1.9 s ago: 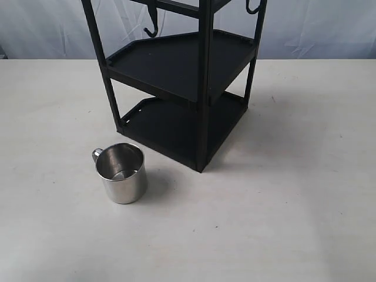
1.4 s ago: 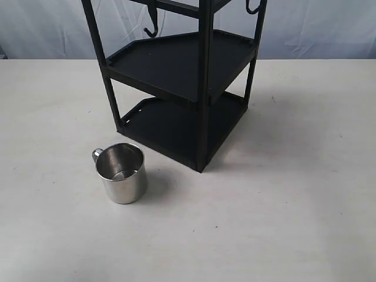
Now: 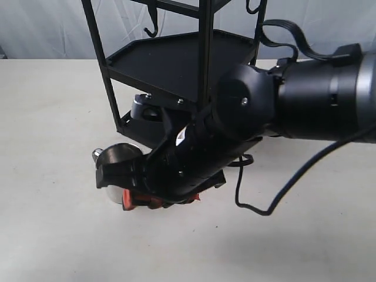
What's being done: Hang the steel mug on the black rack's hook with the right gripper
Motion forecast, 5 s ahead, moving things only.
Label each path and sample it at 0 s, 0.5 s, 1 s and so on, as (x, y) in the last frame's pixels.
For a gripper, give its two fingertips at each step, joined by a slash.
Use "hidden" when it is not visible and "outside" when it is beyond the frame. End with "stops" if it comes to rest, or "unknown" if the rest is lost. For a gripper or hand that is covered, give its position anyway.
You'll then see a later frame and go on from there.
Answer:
steel mug: (121, 173) (121, 173) (119, 172) (117, 174) (115, 175) (247, 137) (323, 92) (319, 76) (321, 72) (338, 65) (331, 74)
robot's right gripper: (126, 204)/(152, 202) (111, 182)/(138, 193) (115, 163)/(138, 177) (129, 178)/(145, 187) (140, 180)/(142, 180) (227, 157)/(229, 157) (365, 83)/(367, 83) (364, 50)/(366, 50) (348, 83)/(349, 83) (345, 66)/(346, 67) (375, 87)/(375, 89)

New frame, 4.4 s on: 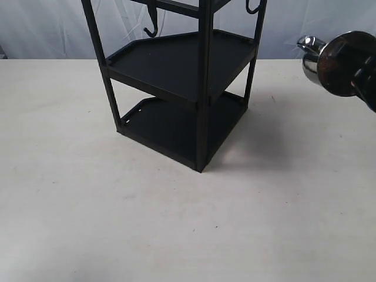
steel mug: (339, 63) (332, 73) (325, 82) (307, 71) (352, 41) (317, 23) (301, 28) (285, 33) (280, 34) (278, 34) (257, 49)
robot's right gripper: (358, 72)/(360, 73) outside (345, 95)/(346, 96) (325, 80)/(327, 81) (372, 50)/(372, 52) (326, 32)/(327, 33) (303, 40)/(304, 41) (293, 45)/(294, 46) (290, 44)/(291, 45) (289, 45)/(290, 46) (267, 50)/(288, 63)

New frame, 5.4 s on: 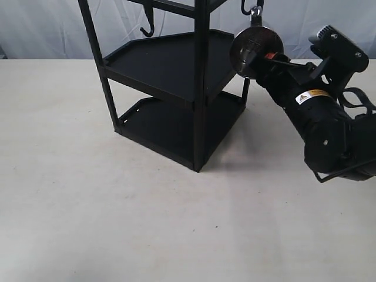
steel mug: (256, 51) (248, 47) stops
robot's right gripper: (266, 57)/(288, 71) (248, 58)/(270, 68) (239, 56)/(266, 68) (226, 63)/(254, 72) (256, 74)/(284, 87) (349, 84)/(349, 84) (356, 114)/(356, 114) outside outside stops

